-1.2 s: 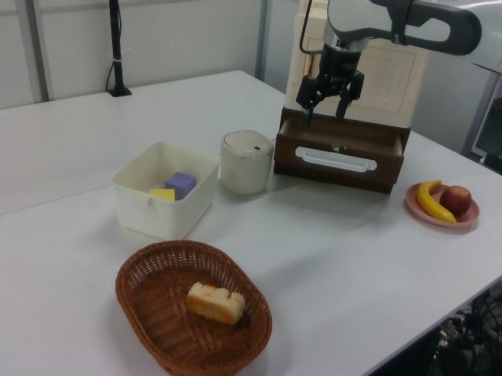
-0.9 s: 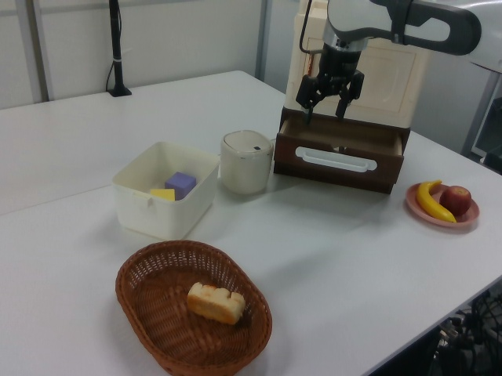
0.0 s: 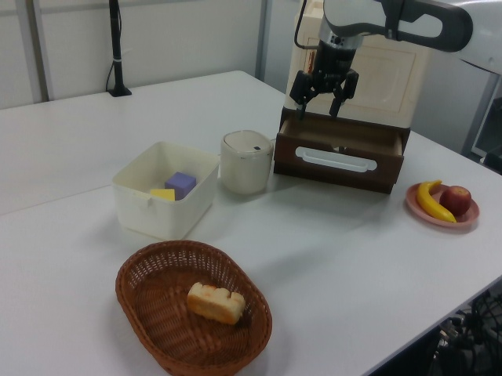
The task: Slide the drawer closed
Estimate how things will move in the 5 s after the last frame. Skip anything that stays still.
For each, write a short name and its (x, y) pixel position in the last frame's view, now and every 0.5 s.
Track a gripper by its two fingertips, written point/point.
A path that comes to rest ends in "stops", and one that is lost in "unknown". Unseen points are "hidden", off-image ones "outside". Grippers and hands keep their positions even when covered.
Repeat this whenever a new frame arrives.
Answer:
brown drawer with white handle: (340, 151) (340, 151) (340, 151) (340, 151) (340, 151) (340, 151) (340, 151) (340, 149) (342, 145) (343, 141) (344, 139)
gripper: (331, 116)/(300, 119) (307, 133)/(303, 134) (312, 168)/(311, 168) (312, 164)/(312, 164) (313, 172)/(312, 172) (314, 173)/(314, 173) (319, 168)/(319, 168) (319, 166)/(319, 166) (323, 157)/(322, 156) (326, 148)/(325, 148) (333, 143)/(332, 143)

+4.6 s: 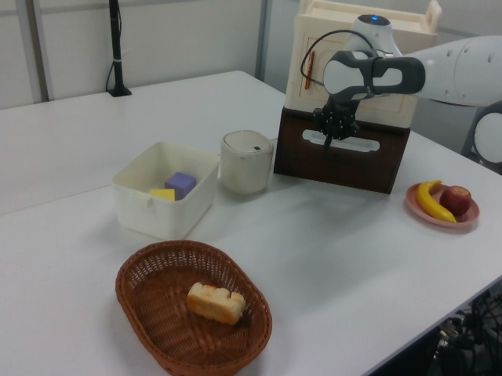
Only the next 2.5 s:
gripper: (328, 146)/(327, 146) (334, 144)/(333, 144) (333, 145)/(333, 144) (279, 167)/(279, 167) (312, 147)/(300, 152) (329, 136)/(300, 147)

